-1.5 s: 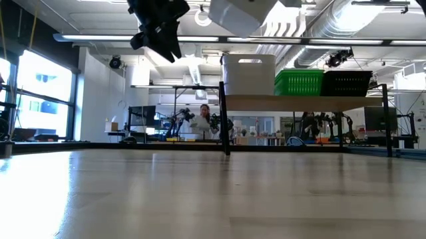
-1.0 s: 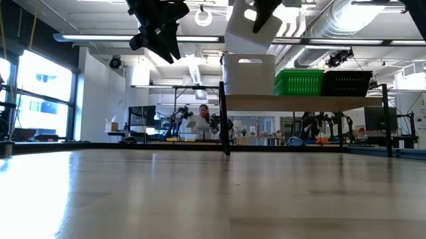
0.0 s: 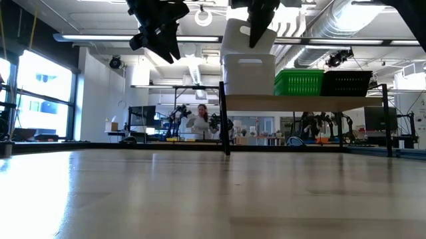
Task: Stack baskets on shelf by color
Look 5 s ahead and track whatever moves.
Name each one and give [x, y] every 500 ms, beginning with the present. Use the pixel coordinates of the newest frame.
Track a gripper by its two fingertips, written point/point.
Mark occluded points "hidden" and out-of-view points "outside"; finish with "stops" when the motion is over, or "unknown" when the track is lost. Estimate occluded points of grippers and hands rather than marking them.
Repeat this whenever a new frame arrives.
white plastic basket: [248, 44] [248, 42] [248, 41] [250, 39] [254, 38] [258, 36] [256, 38] [253, 40] [252, 45] [254, 52] [254, 59]
robot's right gripper: [252, 48]/[252, 48] [251, 46]/[251, 46] [252, 44]/[252, 44] [261, 30]/[261, 30] [290, 34]/[290, 34] [269, 37]/[269, 37] [257, 37]/[257, 37] [255, 41]/[255, 41] [256, 44]/[256, 44] [261, 57]/[261, 57] [262, 57]/[261, 57]

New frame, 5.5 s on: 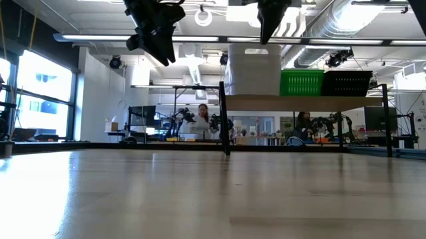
robot's left gripper: [167, 65]/[172, 63] [167, 65]/[172, 63] [168, 65]/[172, 63] [168, 65]/[171, 64] [164, 50]/[167, 48] [146, 37]/[148, 33] [121, 38]/[120, 31] [100, 45]/[97, 36] [109, 66]/[106, 59] [112, 70]/[109, 62] [112, 70]/[109, 62]
robot's right gripper: [264, 45]/[263, 46] [275, 36]/[278, 36] [284, 56]/[290, 57] [278, 62]/[284, 63] [281, 58]/[287, 59] [287, 29]/[293, 31] [281, 9]/[287, 13] outside/[283, 4] outside outside [333, 3]/[334, 9]

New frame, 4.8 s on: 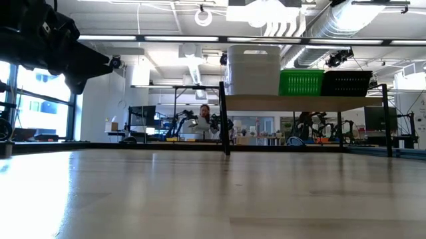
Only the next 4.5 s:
robot's right gripper: outside/[331, 4] [340, 2]/[338, 9] [341, 14]/[337, 21] [339, 33]/[335, 39] [343, 52]/[338, 58] [345, 60]/[340, 68] [345, 64]/[340, 72] stops

